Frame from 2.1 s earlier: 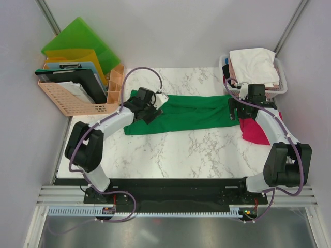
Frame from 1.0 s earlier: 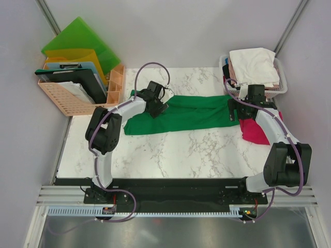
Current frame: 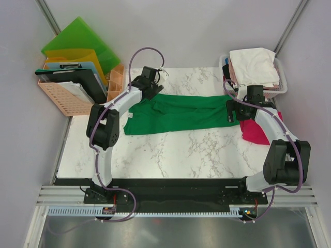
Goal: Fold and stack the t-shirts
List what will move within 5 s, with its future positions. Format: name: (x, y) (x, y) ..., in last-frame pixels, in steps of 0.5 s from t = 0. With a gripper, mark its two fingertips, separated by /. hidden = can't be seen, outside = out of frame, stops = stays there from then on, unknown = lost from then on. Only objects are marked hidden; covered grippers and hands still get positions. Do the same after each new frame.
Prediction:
robot's left gripper: (141, 84)/(150, 94) (140, 104)/(148, 113) (148, 96)/(156, 105) (141, 92)/(150, 101) (144, 103)/(153, 112) (149, 106)/(157, 115) (151, 93)/(160, 101) (131, 81)/(143, 90) (112, 102)/(125, 110) (112, 106)/(125, 114) (112, 106)/(125, 114)
robot's right gripper: (228, 119)/(242, 116) (227, 120)/(242, 117) (227, 120)/(242, 117) (227, 120)/(241, 117) (227, 121)/(241, 118) (226, 121)/(240, 118) (226, 121)/(240, 118) (228, 116)/(244, 112) (224, 111)/(226, 111) (225, 105)/(230, 105) (228, 106)/(228, 106)

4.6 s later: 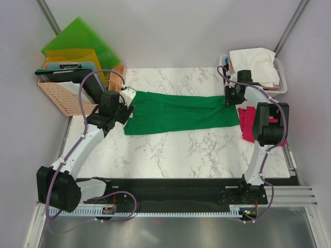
robot's right gripper: (226, 105)/(230, 105) (229, 106)/(229, 106) (239, 101)/(239, 101) (231, 106)/(238, 105) (224, 107)/(235, 106) (223, 111)/(234, 110) (225, 111)/(227, 110) (222, 111)/(227, 110) (224, 107)/(230, 106) (223, 104)/(229, 103) (226, 107)/(226, 107)

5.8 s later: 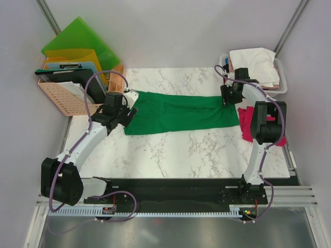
robot's right gripper: (223, 105)/(230, 104) (225, 104)/(227, 104) (223, 107)/(228, 106) (225, 108)/(225, 108) (228, 112)/(228, 112) (224, 109)/(232, 108) (226, 109)/(227, 109) (229, 110)/(229, 110) (233, 110)/(233, 110) (236, 112)/(238, 112) (234, 115)/(245, 113)

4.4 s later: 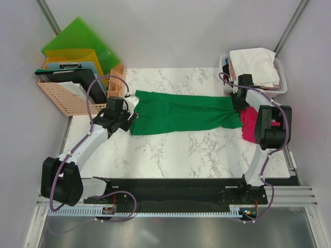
green t-shirt: (183, 113) (183, 113) (183, 113) (183, 113) (183, 113) (178, 113) (171, 116) stops
robot's left gripper: (115, 114)/(128, 123) (114, 115)/(127, 124) (121, 117)/(134, 126) (146, 111)/(156, 120) (144, 111)/(155, 119) (134, 113)/(147, 121) (124, 117)/(138, 123) (124, 112)/(138, 119) (131, 112)/(144, 119) (132, 113)/(145, 120) (133, 111)/(145, 118)
robot's right gripper: (236, 111)/(237, 111) (234, 116)/(245, 114) (234, 108)/(252, 107) (229, 117)/(246, 115) (229, 117)/(245, 115) (231, 117)/(247, 115) (230, 119)/(245, 118) (224, 121)/(239, 118) (207, 106)/(221, 101) (207, 116)/(221, 112) (207, 119)/(221, 114)

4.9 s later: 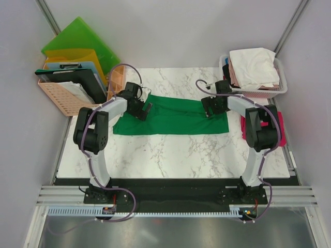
green t-shirt: (170, 116) (177, 117) (178, 118) (174, 121) (166, 123) stops
robot's left gripper: (132, 112)/(145, 119) (139, 101)/(152, 107) (150, 87)/(161, 95) (152, 86)/(162, 95) (154, 86)/(164, 95) (153, 78)/(164, 88) (110, 31)/(134, 47) (101, 101)/(119, 110) (95, 113)/(114, 118) (97, 116)/(114, 118) (97, 106)/(115, 109)
robot's right gripper: (207, 117)/(221, 113) (210, 137)/(223, 130) (206, 157)/(215, 147) (187, 178)/(189, 164) (164, 185)/(161, 172) (158, 174)/(154, 156) (152, 119)/(157, 97) (203, 88)/(218, 80) (241, 94)/(260, 94) (244, 97)/(263, 97) (245, 90)/(265, 90)

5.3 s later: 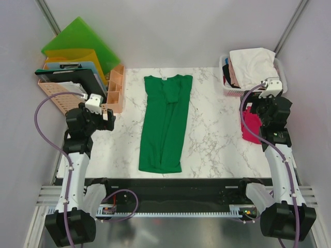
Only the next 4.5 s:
robot's left gripper: (97, 112)/(115, 116) (102, 121)/(119, 125) (104, 116)/(120, 121) (127, 97)/(139, 106) (140, 91)/(151, 96) (141, 99)/(152, 103) (133, 112)/(144, 116) (139, 126)/(148, 134) (142, 131)/(148, 148) (104, 112)/(121, 122)
robot's right gripper: (241, 97)/(261, 95) (241, 104)/(261, 102) (237, 109)/(256, 107) (217, 91)/(229, 86) (193, 91)/(202, 88) (187, 100)/(194, 98) (195, 117)/(202, 114) (203, 139)/(208, 133) (195, 151)/(197, 140) (172, 158)/(173, 141)

